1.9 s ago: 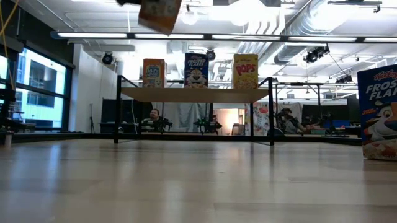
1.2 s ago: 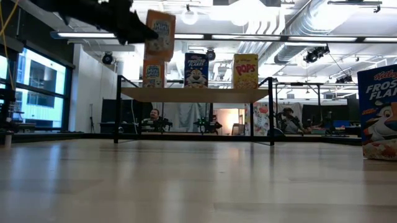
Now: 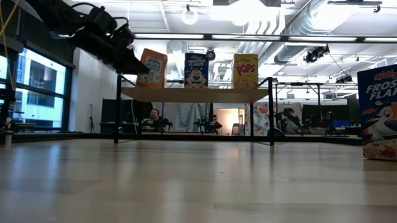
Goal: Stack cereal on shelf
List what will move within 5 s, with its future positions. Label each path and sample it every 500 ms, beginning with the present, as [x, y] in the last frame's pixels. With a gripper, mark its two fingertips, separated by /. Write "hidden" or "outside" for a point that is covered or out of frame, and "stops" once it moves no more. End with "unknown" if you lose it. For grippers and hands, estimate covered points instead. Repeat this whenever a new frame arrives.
robot's left gripper: [148, 75]/[149, 72] [148, 75]/[149, 72] [147, 76]/[149, 73] [147, 76]/[149, 73] [145, 76]/[149, 72] [141, 57]/[145, 51] [134, 42]/[138, 33] [131, 55]/[132, 46] [137, 66]/[141, 59] [139, 71]/[144, 66] [136, 58]/[140, 52]

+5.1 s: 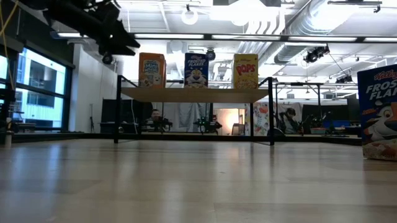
blue Frosted Flakes cereal box: [389, 113] [389, 113] [389, 113] [389, 113] [389, 113] [388, 113] [386, 113] [361, 103] [289, 69] [231, 30] [220, 17]
robot's left gripper: [136, 54]/[140, 47] [147, 36]/[148, 24] [151, 22]/[148, 5] [151, 14]/outside [151, 16]/outside [153, 21]/[150, 0] [157, 28]/[153, 10] [160, 22]/[156, 3] stops
robot's right gripper: outside/[259, 1] [276, 7]/[282, 18] [312, 37]/[320, 45] [364, 56]/[370, 61] outside outside outside [395, 104]/outside [287, 54]/[289, 62] [238, 27]/[240, 31] [229, 15]/[231, 19]

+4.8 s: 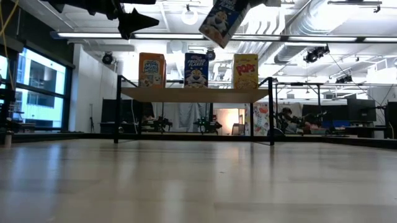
blue Frosted Flakes cereal box: [226, 18] [212, 15] [214, 20] [213, 20] [214, 20] [216, 22] [217, 23] [215, 19] [212, 16] stops
robot's left gripper: [159, 22]/[156, 3] [159, 22]/[156, 3] [160, 22]/[157, 4] [162, 15]/[158, 1] [166, 20]/[164, 5] [184, 29]/[184, 14] [201, 30]/[203, 16] [203, 27]/[206, 12] [203, 26]/[205, 14] stops
robot's right gripper: [235, 19]/[237, 23] [223, 19]/[223, 21] [227, 28]/[226, 31] [227, 22]/[224, 27] [226, 21]/[224, 27] [230, 21]/[226, 27] [232, 22]/[229, 29] [228, 17]/[225, 24] [227, 16]/[223, 23] [227, 16]/[223, 24] [229, 13]/[225, 27]

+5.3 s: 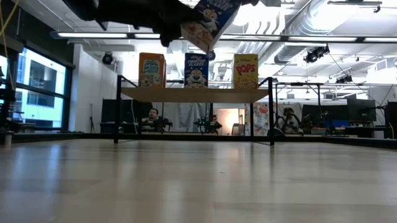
blue Frosted Flakes cereal box: [211, 19] [202, 24] [201, 39] [200, 51] [200, 58] [198, 59] [197, 60] stops
robot's left gripper: [203, 28]/[204, 17] [195, 32]/[197, 23] [188, 42]/[191, 35] [193, 55]/[197, 50] [194, 63]/[198, 58] [192, 65]/[196, 60] stops
robot's right gripper: [236, 1]/[231, 16] outside/[247, 5] outside/[261, 13] [284, 27]/[279, 39] [295, 46]/[285, 56] [304, 73]/[296, 81] [305, 78]/[297, 84] [300, 64]/[297, 70] [308, 45]/[302, 54] [308, 53]/[302, 63] [308, 53]/[302, 63]

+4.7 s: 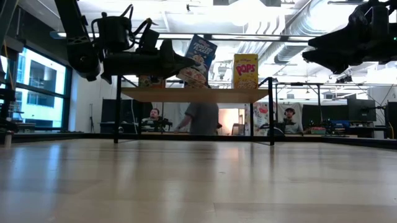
robot's left gripper: [190, 67]/[195, 63] [191, 66]/[195, 64] [189, 69]/[194, 68] [193, 73]/[198, 70] [191, 75]/[198, 71] [189, 73]/[198, 69] [184, 67]/[194, 64] [179, 64]/[192, 62] [182, 61]/[196, 59] [186, 62]/[199, 61] [188, 57]/[202, 55]

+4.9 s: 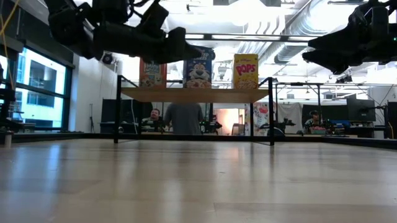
robot's left gripper: [188, 57]/[201, 55] [194, 59]/[207, 58] [191, 63]/[204, 63] [192, 64]/[205, 64] [177, 41]/[190, 41] [133, 42]/[150, 30] [43, 43]/[71, 26] outside outside outside outside
robot's right gripper: [307, 54]/[302, 64] [307, 54]/[302, 64] [307, 54]/[302, 64] [307, 54]/[302, 64] [307, 54]/[302, 64] [307, 57]/[302, 66] [307, 59]/[302, 68] stops

